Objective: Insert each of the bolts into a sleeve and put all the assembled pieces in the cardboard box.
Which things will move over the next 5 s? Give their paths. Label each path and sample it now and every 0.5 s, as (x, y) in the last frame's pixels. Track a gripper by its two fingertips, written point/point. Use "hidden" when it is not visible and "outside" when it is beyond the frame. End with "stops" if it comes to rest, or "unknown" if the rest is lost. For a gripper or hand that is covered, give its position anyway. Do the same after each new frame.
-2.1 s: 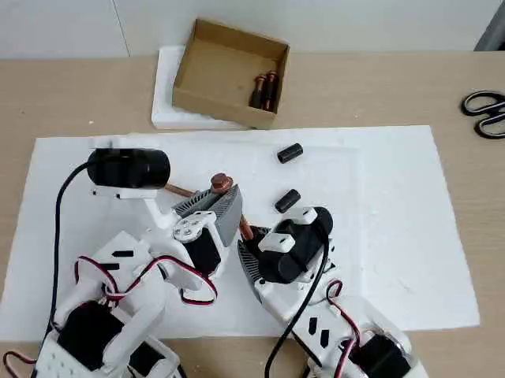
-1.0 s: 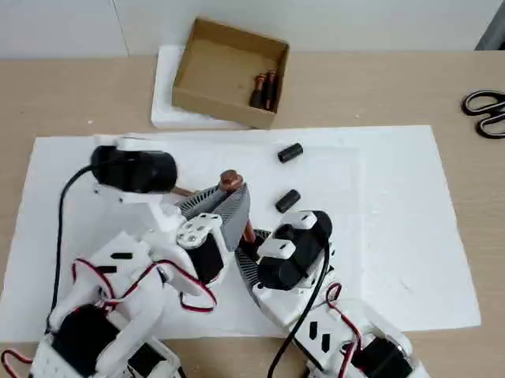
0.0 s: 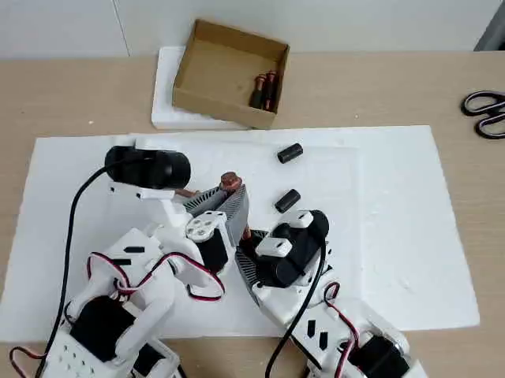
copper bolt: (238, 209) (241, 221) (244, 235) (243, 236) (242, 237) (240, 242) (256, 228) (277, 210) (291, 157) (270, 78) (249, 69)
black sleeve: (250, 246) (252, 245) hidden hidden hidden hidden hidden hidden (291, 158) (270, 80) (249, 70)
left gripper: (226, 187)/(245, 186) (232, 203)/(250, 202) (237, 221)/(255, 221) (237, 222)/(256, 224) (235, 221)/(260, 230) (231, 211)/(260, 223) (205, 195)/(228, 202) (173, 177)/(186, 179) (155, 167)/(162, 165) (155, 169)/(163, 168) (157, 172)/(164, 171)
right gripper: (236, 246)/(252, 231) (238, 246)/(254, 229) (239, 248)/(255, 230) (237, 248)/(255, 231) (237, 248)/(253, 231) (235, 251)/(252, 234) (249, 235)/(266, 221) (267, 216)/(285, 205) (278, 163)/(297, 154) (261, 83)/(279, 77) (240, 76)/(257, 68)

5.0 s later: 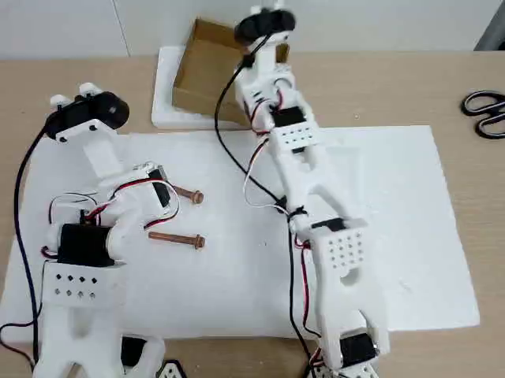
copper bolt: (249, 69) hidden hidden (246, 91) stops
black sleeve: (249, 70) hidden hidden hidden hidden hidden (245, 97) stops
right gripper: (240, 76)/(257, 68) (233, 81)/(252, 74) (235, 83)/(260, 75) (242, 100)/(266, 100) (249, 129)/(274, 129) (256, 160)/(281, 158) (263, 191)/(289, 187) (272, 190)/(298, 190) (273, 198)/(299, 202) (275, 198)/(300, 204) (281, 191)/(302, 200)

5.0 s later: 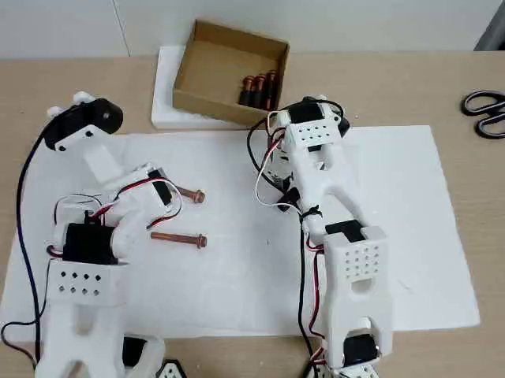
black sleeve: (289, 199) (288, 199) (279, 203) (279, 204) (274, 202) (291, 181) (328, 216) (348, 237) (349, 250) (349, 255) hidden
left gripper: (156, 176)/(163, 174) (156, 176)/(163, 174) (156, 176)/(163, 174) (156, 176)/(163, 174) (156, 176)/(163, 174) (154, 185)/(161, 185) (149, 216)/(156, 220) (157, 225)/(160, 235) (169, 228)/(169, 249) (177, 231)/(175, 254) (183, 228)/(181, 253)
right gripper: (281, 191)/(302, 200) (281, 194)/(299, 202) (271, 198)/(289, 205) (271, 198)/(289, 206) (266, 197)/(283, 203) (282, 175)/(300, 182) (320, 210)/(338, 218) (340, 231)/(356, 240) (341, 243)/(358, 252) (346, 250)/(362, 260) (357, 255)/(373, 265)

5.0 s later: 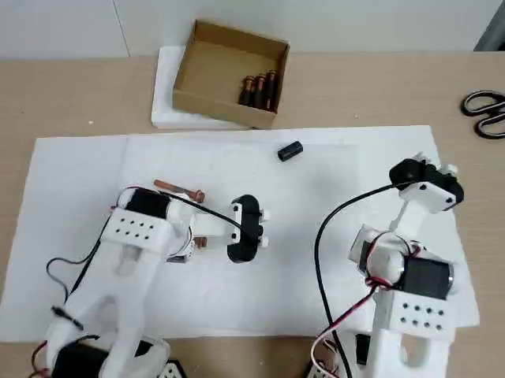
copper bolt: (180, 239) (180, 239) (180, 239) (182, 232) (186, 222) (199, 191) (213, 161) (201, 185) (189, 209) (193, 226) (222, 244)
black sleeve: hidden hidden hidden hidden hidden hidden hidden hidden (306, 239) (265, 249) (247, 263)
left gripper: (183, 228)/(181, 253) (184, 224)/(183, 248) (190, 232)/(189, 246) (192, 228)/(190, 240) (195, 217)/(195, 227) (204, 182)/(212, 191) (214, 147)/(230, 155) (194, 169)/(212, 172) (174, 190)/(194, 188) (171, 208)/(193, 205) (206, 223)/(226, 222)
right gripper: (357, 255)/(373, 265) (357, 255)/(373, 265) (357, 255)/(373, 265) (357, 255)/(373, 265) (356, 254)/(372, 262) (351, 246)/(367, 251) (345, 239)/(362, 240) (320, 236)/(339, 234) (296, 234)/(316, 229) (250, 247)/(269, 236) (232, 264)/(250, 250)

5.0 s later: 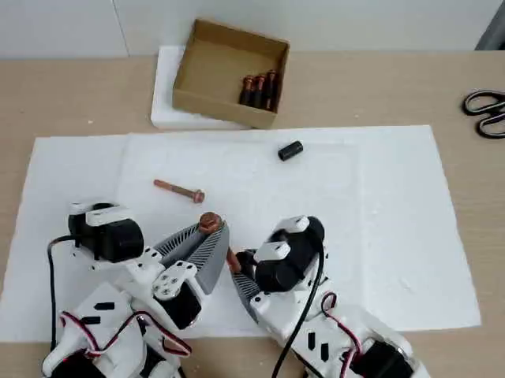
copper bolt: (222, 244) (224, 236) (232, 246) (239, 255) (242, 262) (243, 267) (244, 270) (250, 265) (273, 246) (297, 217) (283, 143)
black sleeve: (247, 263) (248, 264) (250, 265) (252, 266) hidden hidden hidden hidden (274, 247) (297, 217) (283, 145)
left gripper: (206, 223)/(226, 222) (208, 216)/(229, 215) (217, 226)/(237, 226) (227, 236)/(245, 238) (230, 244)/(249, 248) (231, 248)/(252, 256) (226, 241)/(255, 263) (221, 236)/(258, 254) (151, 172)/(186, 168) (134, 154)/(144, 154) (131, 160)/(140, 160)
right gripper: (232, 264)/(250, 250) (230, 265)/(249, 251) (232, 266)/(250, 251) (234, 267)/(252, 251) (234, 268)/(252, 252) (234, 268)/(252, 253) (234, 267)/(252, 252) (241, 263)/(259, 247) (259, 240)/(279, 232) (282, 211)/(302, 204) (271, 146)/(290, 138)

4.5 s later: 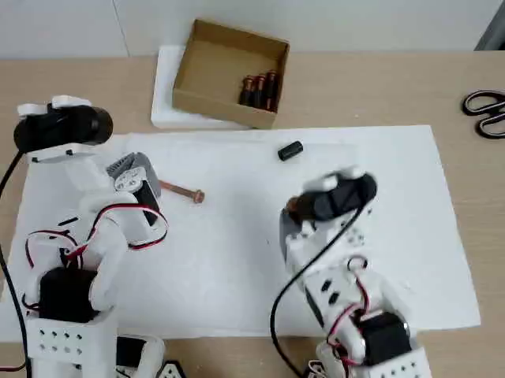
copper bolt: (246, 91) (246, 91) (246, 91) hidden hidden hidden hidden hidden (263, 95) stops
black sleeve: (245, 97) (245, 97) (245, 97) hidden hidden hidden hidden hidden (264, 102) stops
copper bolt: (297, 217) (283, 143) (264, 87) hidden (228, 57) hidden hidden hidden (252, 92) stops
black sleeve: (297, 217) (283, 145) (265, 90) hidden (228, 57) hidden hidden hidden (258, 97) stops
cardboard box: (230, 73) (230, 73) (231, 73) (234, 72) (246, 75) stops
assembled bolt and sleeve: (258, 91) (258, 91) (258, 91) hidden hidden hidden hidden hidden hidden (273, 95) (273, 95)
assembled bolt and sleeve: (270, 91) (270, 91) (270, 91) hidden (282, 92) (282, 93) hidden hidden hidden (283, 93) (283, 93)
left gripper: (134, 154)/(144, 154) (131, 160)/(140, 160) (129, 164)/(138, 163) (129, 164)/(138, 163) (129, 163)/(138, 163) (128, 162)/(138, 161) (128, 161)/(137, 161) (128, 161)/(137, 161) (125, 156)/(133, 155) stops
right gripper: (282, 211)/(302, 204) (271, 146)/(290, 138) (253, 90)/(271, 83) (237, 71)/(255, 64) (216, 60)/(238, 51) (215, 63)/(249, 51) (221, 66)/(257, 54) (232, 69)/(265, 59) (262, 94)/(288, 91) (285, 112)/(308, 117) (289, 127)/(312, 135)

